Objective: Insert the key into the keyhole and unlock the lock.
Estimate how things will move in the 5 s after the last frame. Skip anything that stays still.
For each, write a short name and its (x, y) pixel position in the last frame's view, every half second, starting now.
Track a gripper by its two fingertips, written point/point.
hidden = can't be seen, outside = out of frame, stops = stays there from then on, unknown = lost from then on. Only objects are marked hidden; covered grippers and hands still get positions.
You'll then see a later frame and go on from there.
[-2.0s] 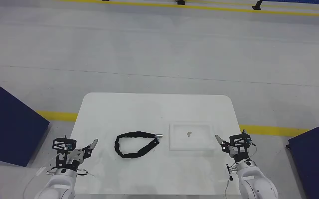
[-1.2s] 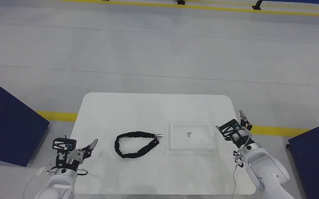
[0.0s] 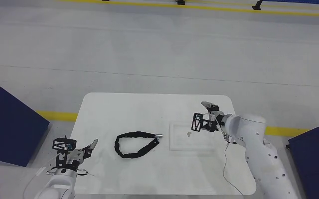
small metal key: (189, 134) (189, 134) (189, 134) (189, 134) (189, 132) (189, 131) (190, 133) (192, 136) (194, 139) (193, 138) (191, 136)
robot's right gripper: (200, 130)/(205, 101) (192, 136)/(188, 109) (195, 143)/(189, 118) (190, 138)/(188, 124) (188, 134)/(188, 133) (188, 130)/(188, 130) (190, 131)/(190, 131) (194, 137)/(194, 137) (191, 139)/(191, 139) (198, 134)/(198, 133) (193, 135)/(193, 134)

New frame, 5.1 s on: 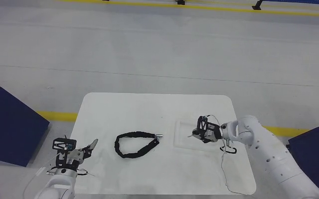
small metal key: (191, 136) (195, 141) stops
robot's left gripper: (66, 135)/(99, 140) (66, 135)/(99, 140) (66, 135)/(99, 140) (94, 109)/(122, 127) (133, 107)/(145, 133) (145, 116)/(151, 141) (145, 121)/(150, 142) (145, 126)/(148, 139) (146, 134)/(146, 137) (145, 128)/(145, 129) (147, 121)/(147, 121)
robot's right gripper: (192, 136)/(192, 136) (197, 141)/(197, 141) (200, 139)/(200, 139) stops

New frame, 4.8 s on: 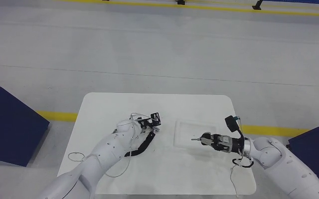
black sleeved chain lock: (136, 141) (138, 139) (141, 140) (143, 141) (150, 145) (157, 154) (158, 155) (159, 158) (160, 156) (160, 153) (157, 150)
robot's left gripper: (146, 122)/(146, 123) (143, 120)/(144, 121) (144, 120)/(145, 121) (148, 126)/(149, 127) (154, 128)/(155, 129) (163, 141)/(164, 142) (164, 141)/(165, 143) (164, 144)/(165, 145) (165, 141)/(166, 142) (162, 137)/(162, 138) (160, 136)/(160, 137)

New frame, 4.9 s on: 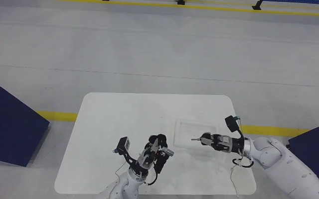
small metal key: (197, 140) (189, 140) (182, 141) (182, 141) (181, 143) (180, 146) (178, 144) (176, 142) (175, 142) stops
black sleeved chain lock: (158, 151) (152, 146) (154, 143) (153, 142) (155, 143) stops
robot's left gripper: (161, 136)/(161, 137) (151, 130)/(152, 131) (152, 128)/(152, 129) (151, 127)/(151, 127) (151, 128)/(151, 129) (153, 129)/(153, 130) stops
robot's right gripper: (200, 139)/(200, 139) (193, 140)/(193, 140) (186, 141)/(186, 141) (186, 141)/(186, 141) (184, 142)/(184, 142) (183, 145)/(183, 145) (182, 145)/(182, 145) (179, 142)/(179, 142) stops

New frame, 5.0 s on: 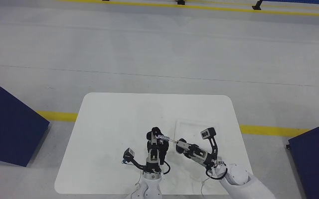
small metal key: (173, 141) (173, 141) (181, 143) (181, 146) (180, 148) (177, 146) (175, 145) (174, 144) (173, 144) stops
robot's right gripper: (177, 141)/(177, 141) (177, 142)/(177, 142) (184, 143)/(184, 143) (185, 145)/(185, 145) (183, 150)/(183, 150) (180, 146)/(180, 146) (178, 144)/(178, 144) (177, 144)/(176, 144) (174, 145)/(174, 145) (173, 144)/(173, 144) (171, 143)/(171, 143)

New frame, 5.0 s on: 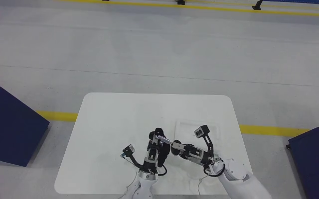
robot's right gripper: (171, 143)/(171, 143) (171, 143)/(170, 143) (176, 143)/(172, 146) (178, 145)/(178, 145) (175, 144)/(175, 144) (174, 144)/(174, 144) (176, 144)/(176, 144) stops

